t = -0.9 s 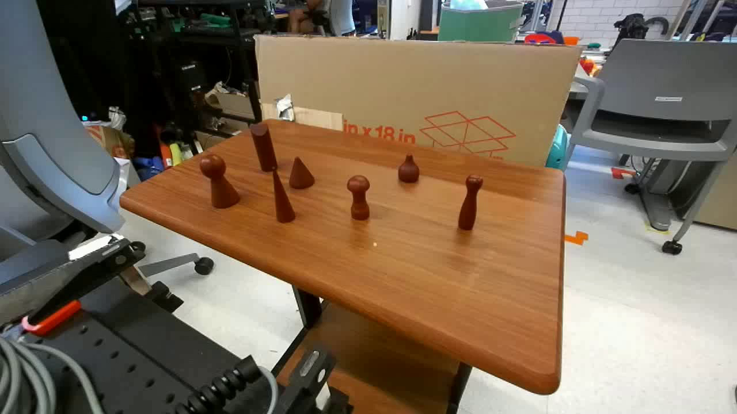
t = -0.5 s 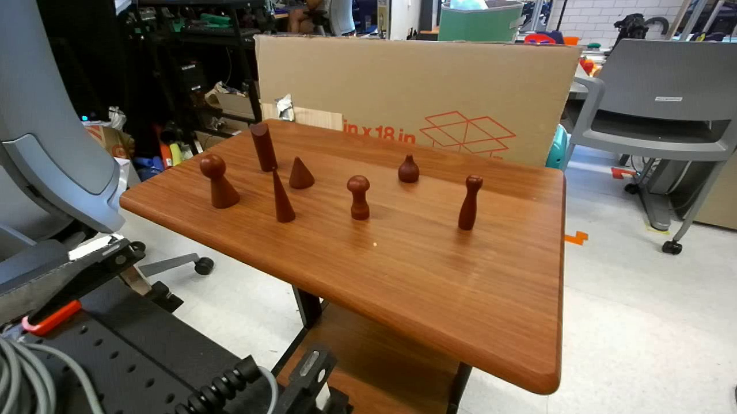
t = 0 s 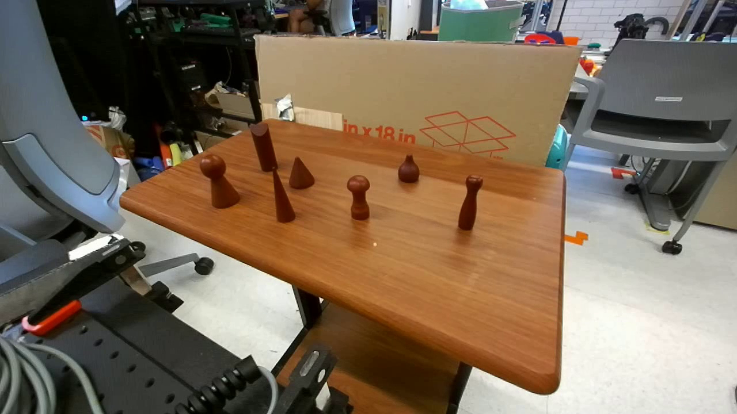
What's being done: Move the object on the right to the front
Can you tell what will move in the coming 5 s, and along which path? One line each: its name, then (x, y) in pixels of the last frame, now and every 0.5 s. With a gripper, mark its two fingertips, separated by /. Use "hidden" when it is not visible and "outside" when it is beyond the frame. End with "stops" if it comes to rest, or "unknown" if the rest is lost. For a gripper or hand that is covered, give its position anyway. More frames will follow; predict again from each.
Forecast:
brown wooden bowling-pin piece: (470, 202) (470, 202) (470, 202) (470, 202) (470, 202) (468, 212) (465, 221) (458, 230) (445, 243) (431, 257) (428, 259)
gripper: outside outside (509, 90)/(412, 77) (509, 172)/(428, 155) (507, 193)/(442, 181) (483, 200)/(461, 195) (477, 212)/(459, 208) (471, 228)/(453, 224) (456, 240)/(438, 234) (440, 255)/(421, 249) (453, 259)/(413, 245)

